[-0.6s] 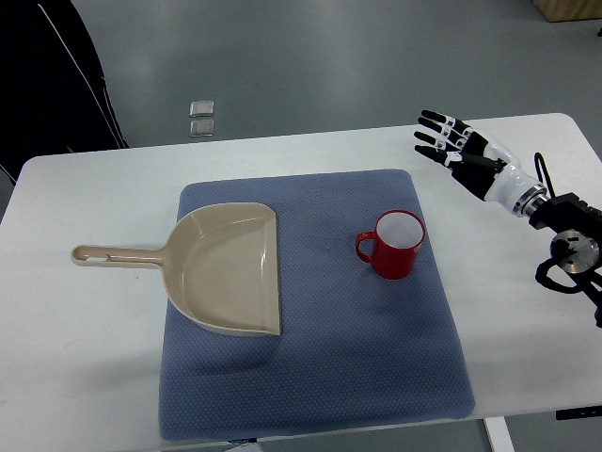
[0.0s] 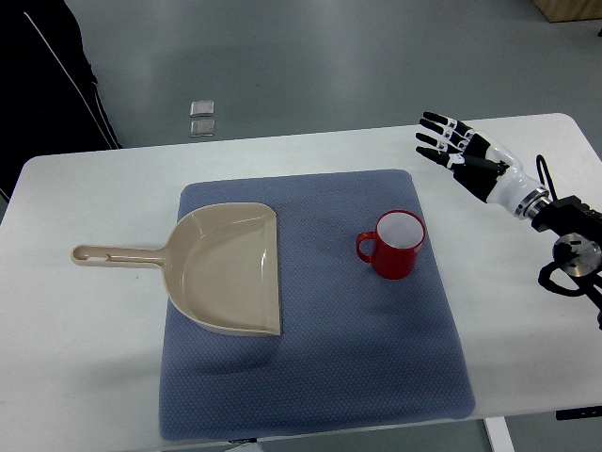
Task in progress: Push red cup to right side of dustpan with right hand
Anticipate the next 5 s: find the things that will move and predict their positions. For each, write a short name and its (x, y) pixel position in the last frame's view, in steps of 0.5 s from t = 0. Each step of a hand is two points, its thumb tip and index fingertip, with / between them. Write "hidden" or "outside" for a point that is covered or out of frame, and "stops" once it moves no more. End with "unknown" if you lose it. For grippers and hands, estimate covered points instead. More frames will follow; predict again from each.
red cup: (394, 245) (394, 245) (394, 245) (393, 245) (390, 244) (389, 246) (388, 247) (385, 250) (371, 255) (356, 261) (335, 273)
right robot hand: (447, 163)/(423, 115) (450, 187)/(432, 138) (452, 212)/(440, 162) (436, 235)/(424, 186) (413, 247)/(404, 198) (401, 252)/(391, 203) (389, 258)/(378, 209) (377, 264)/(365, 214) (364, 268)/(351, 218) (351, 273)/(338, 222) (330, 286)/(316, 232)

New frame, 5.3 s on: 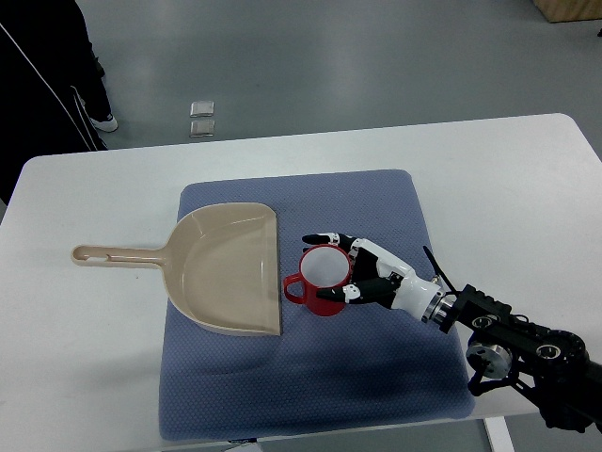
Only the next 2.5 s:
red cup: (321, 281) (310, 287) stops
right robot hand: (316, 294)/(302, 239) (305, 302)/(290, 246) (308, 299)/(288, 240) (350, 248)/(333, 193) (381, 186)/(380, 147) (393, 169)/(377, 132)

